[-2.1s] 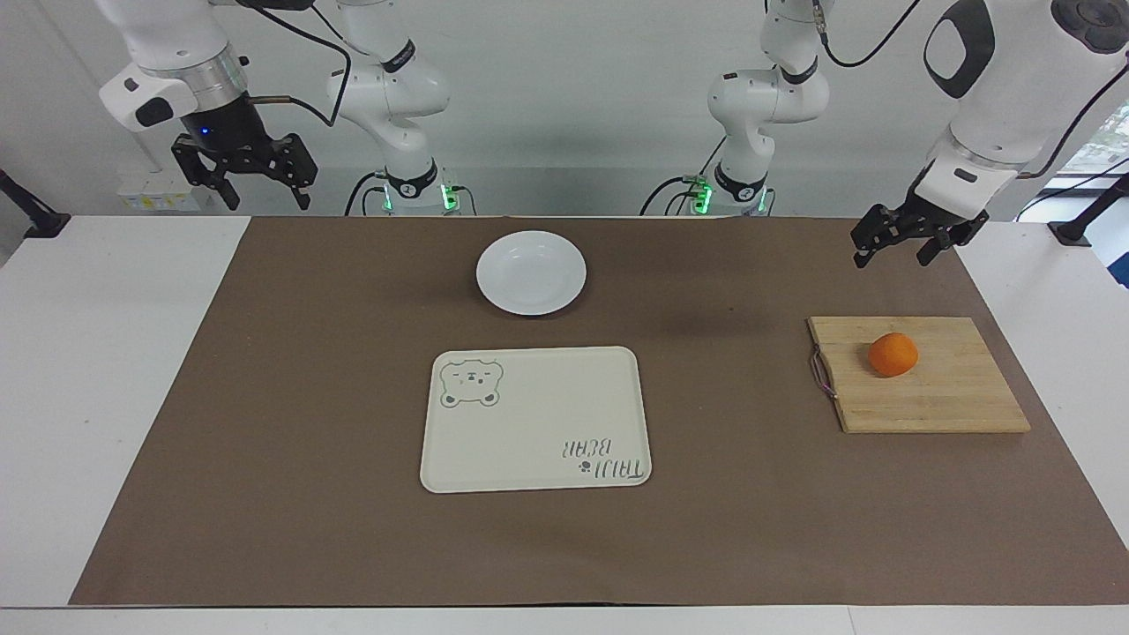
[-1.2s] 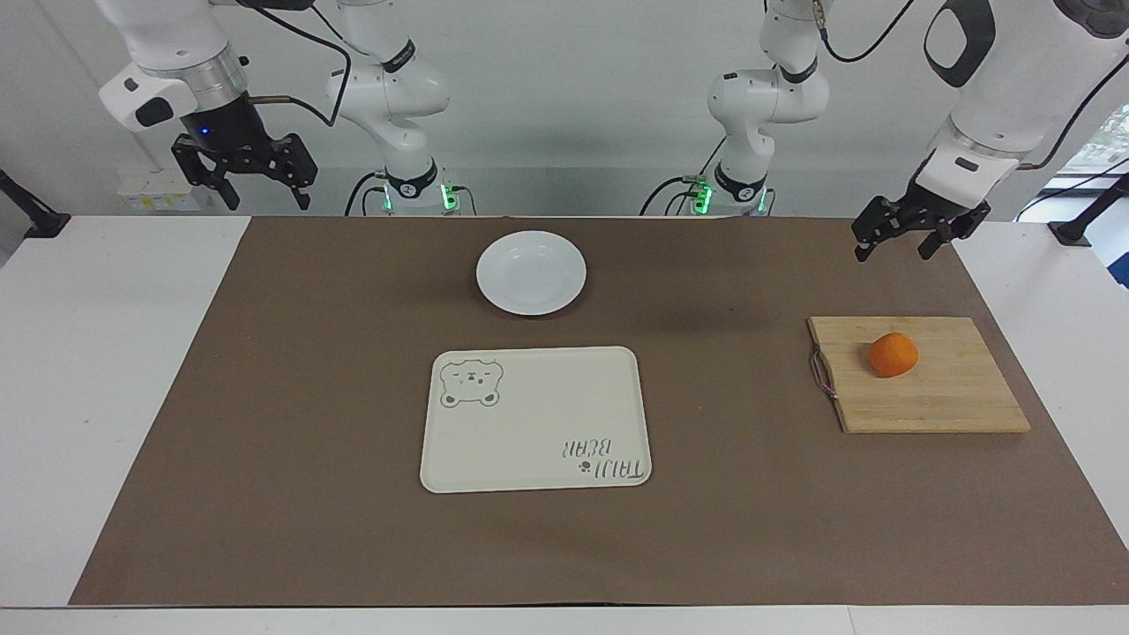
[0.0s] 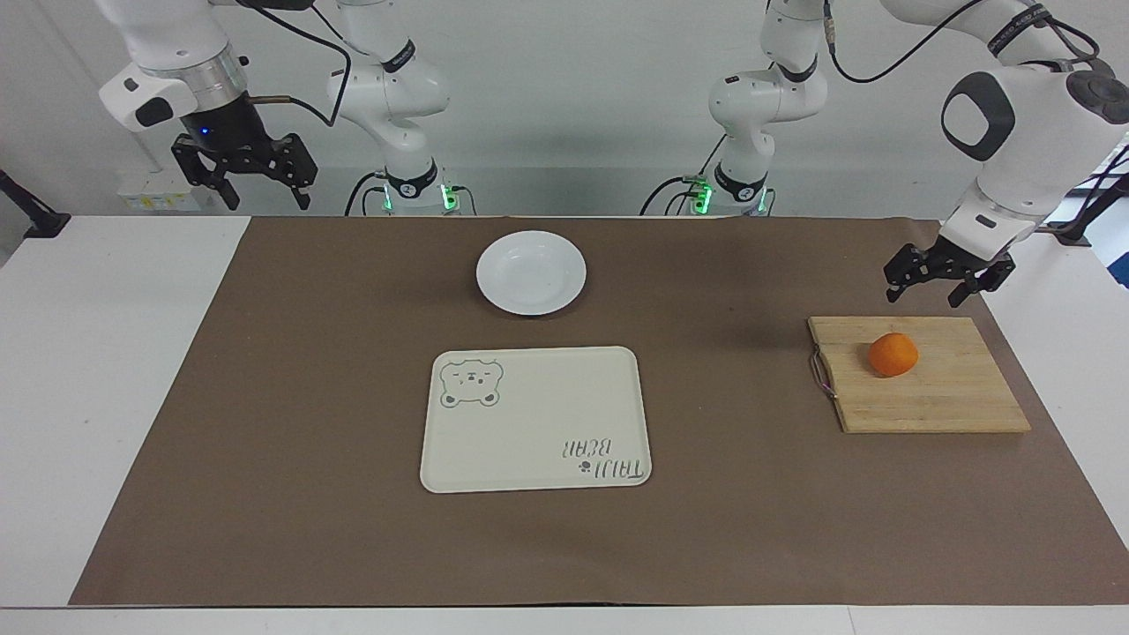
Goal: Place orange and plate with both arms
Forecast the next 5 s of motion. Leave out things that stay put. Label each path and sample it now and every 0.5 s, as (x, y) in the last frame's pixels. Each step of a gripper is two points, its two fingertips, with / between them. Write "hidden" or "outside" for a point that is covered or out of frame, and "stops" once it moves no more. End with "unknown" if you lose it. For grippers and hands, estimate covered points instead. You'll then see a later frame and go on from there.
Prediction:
orange: (893, 355) (893, 355) (893, 355) (893, 356) (894, 358) (906, 360) (920, 345) (913, 301) (877, 271) (791, 267) (691, 264)
robot's left gripper: (895, 298)/(952, 302) (886, 329)/(940, 335) (881, 350)/(931, 356) (870, 351)/(918, 357) (870, 358)/(907, 362) (882, 362)/(920, 366) (893, 349)/(933, 350) (878, 297)/(921, 295) (855, 270)/(899, 269) (762, 267)/(807, 270) (666, 258)/(707, 268)

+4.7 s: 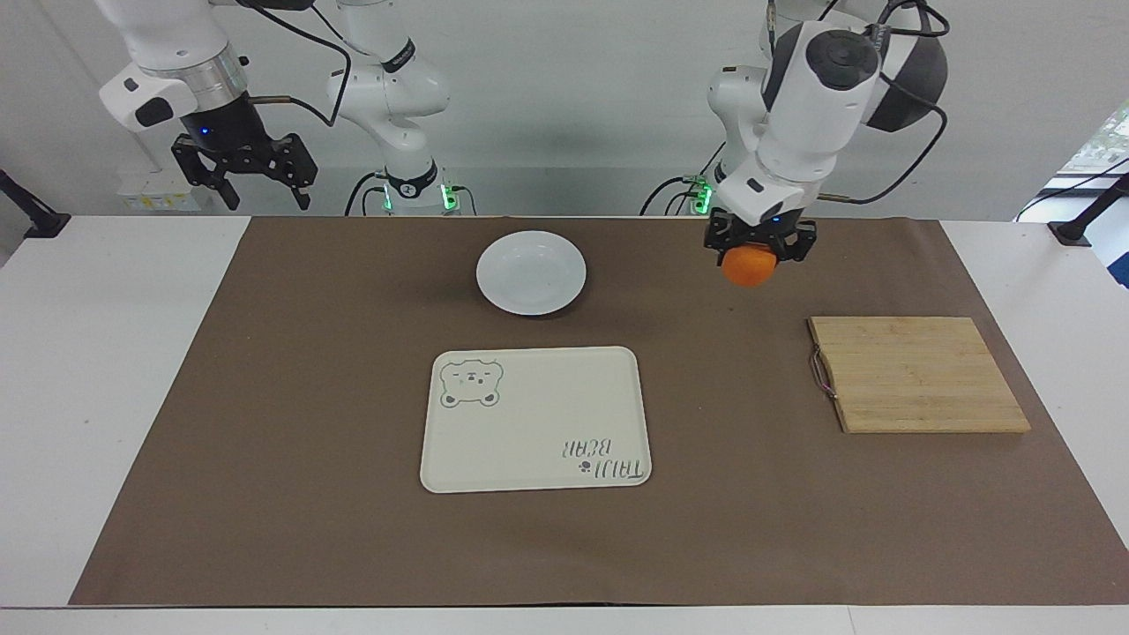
orange: (748, 265) (652, 263) (589, 278) (545, 279) stops
robot's left gripper: (724, 263)/(768, 270) (633, 262)/(672, 272) (571, 279)/(605, 288) (527, 282)/(559, 289) (526, 284)/(570, 289) (594, 300)/(644, 298) (722, 311)/(778, 311) (823, 313)/(879, 308) (868, 280)/(925, 277) (881, 236)/(939, 232) (878, 237)/(936, 233)
robot's right gripper: (237, 205)/(303, 205) (237, 205)/(303, 205) (237, 205)/(303, 205) (237, 205)/(303, 205) (237, 205)/(303, 205) (237, 205)/(303, 205) (237, 205)/(303, 205) (237, 205)/(303, 205) (233, 204)/(298, 205) (317, 250)/(369, 239) (392, 285)/(427, 266)

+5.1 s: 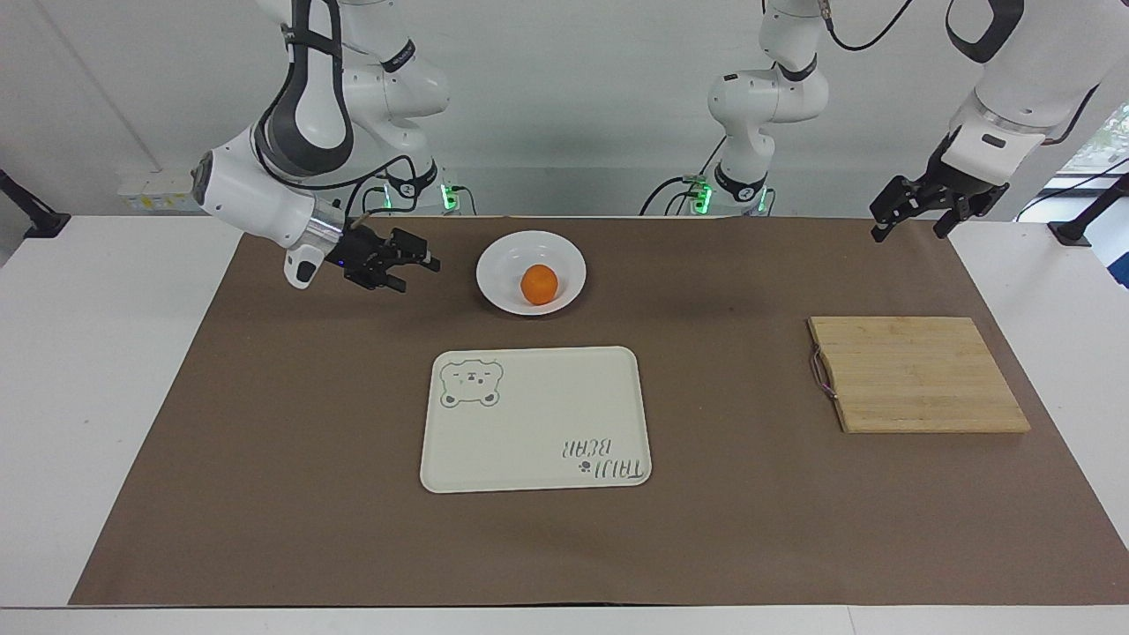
orange: (540, 284) (540, 284) (540, 284) (540, 284) (540, 284) (541, 284) (543, 294) (542, 302) (542, 338) (548, 396) (545, 435)
white plate: (531, 272) (531, 272) (531, 272) (531, 272) (531, 272) (532, 272) (536, 280) (534, 288) (535, 321) (543, 375) (540, 414)
robot's right gripper: (406, 287)/(437, 268) (442, 290)/(463, 268) (462, 282)/(478, 259) (476, 277)/(491, 255) (486, 277)/(502, 254) (494, 276)/(501, 267) (496, 283)/(496, 282) (494, 292)/(494, 291) (492, 324)/(492, 323) (494, 373)/(495, 372) (494, 407)/(494, 406)

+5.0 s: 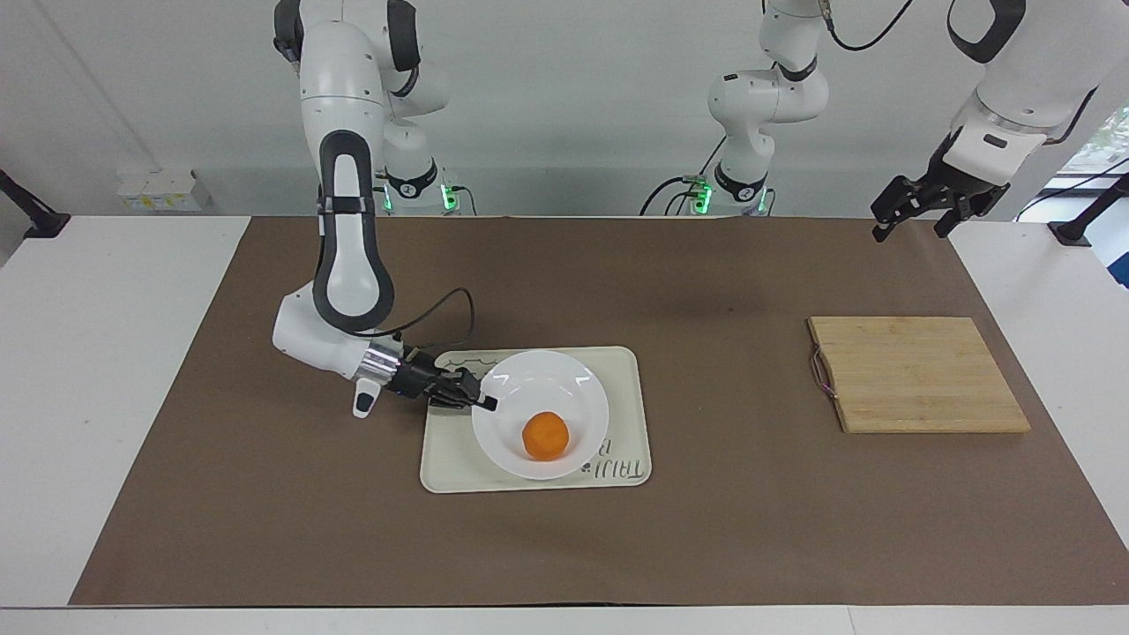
robot's right gripper: (494, 407)/(494, 406) (494, 396)/(495, 395) (471, 399)/(489, 388) (409, 392)/(449, 375) (357, 337)/(407, 333) (309, 266)/(361, 270) (241, 255)/(293, 257) (213, 220)/(275, 221) (211, 182)/(278, 183) (224, 190)/(289, 191) (250, 208)/(315, 208)

